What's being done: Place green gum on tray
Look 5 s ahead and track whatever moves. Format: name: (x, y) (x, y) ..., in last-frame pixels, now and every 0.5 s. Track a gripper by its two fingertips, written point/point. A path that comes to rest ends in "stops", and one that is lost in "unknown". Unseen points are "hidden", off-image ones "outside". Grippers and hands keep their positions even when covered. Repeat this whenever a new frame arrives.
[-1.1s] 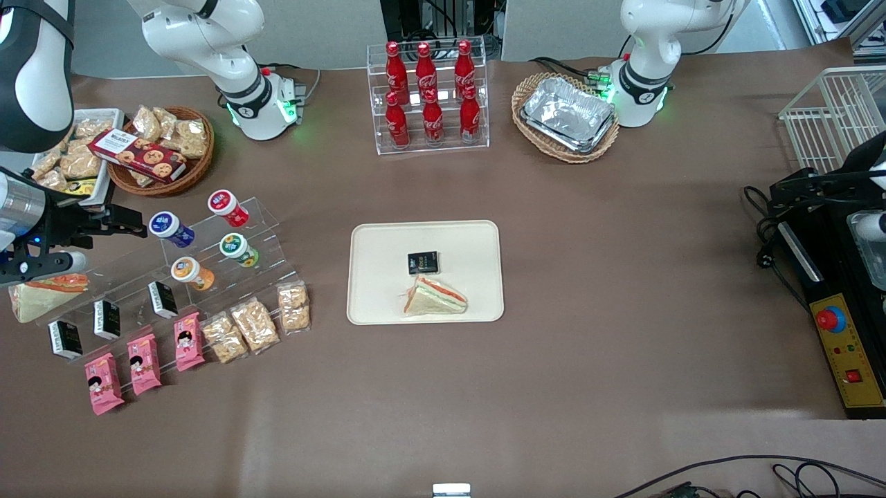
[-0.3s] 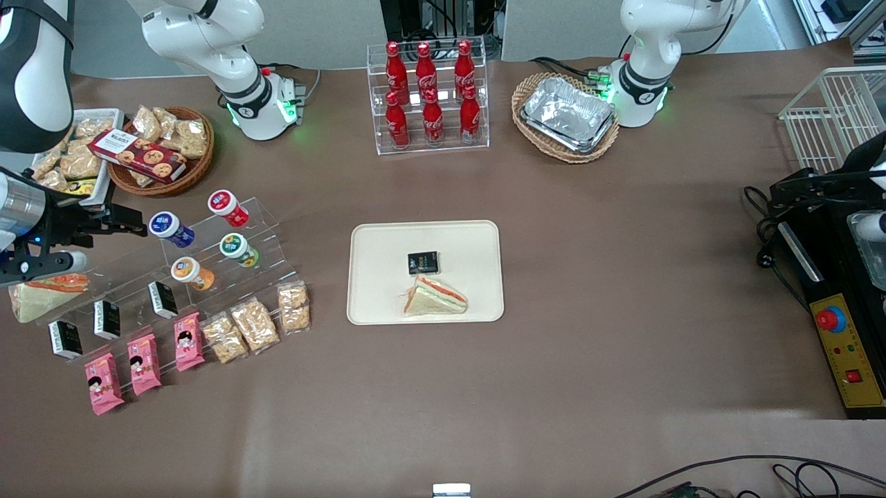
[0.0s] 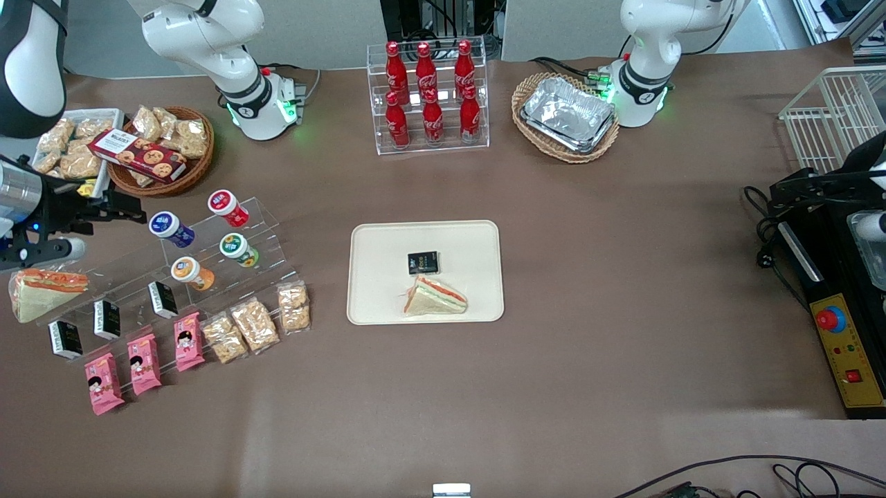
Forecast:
green gum bottle with white lid: (239, 250) (239, 250) (239, 250) (239, 250) (239, 250) (233, 256) (202, 256) (169, 233) (189, 213) (289, 222) hidden
gripper: (96, 229)/(144, 218) (140, 219)/(185, 210) (190, 237)/(231, 230) (211, 247)/(249, 241) (221, 251)/(258, 244) (222, 256)/(245, 250) (185, 256)/(209, 248) (148, 234)/(174, 223) (154, 210)/(183, 200) (282, 210)/(310, 206) (345, 236)/(368, 232)

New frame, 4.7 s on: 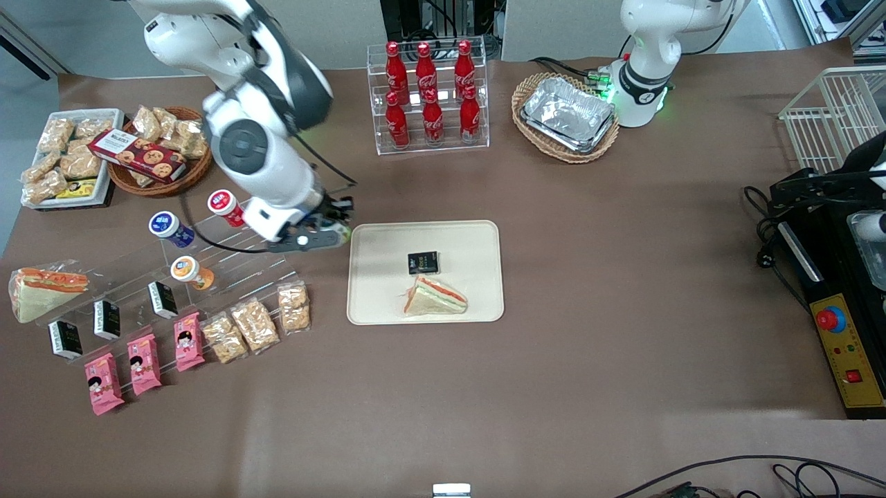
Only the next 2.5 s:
green gum bottle with white lid: (334, 232) hidden hidden (370, 252) stops
gripper: (320, 225)/(346, 221) (354, 247)/(376, 244) (356, 253)/(380, 250) (331, 261)/(368, 258) (249, 246)/(290, 242) (160, 227)/(205, 224)

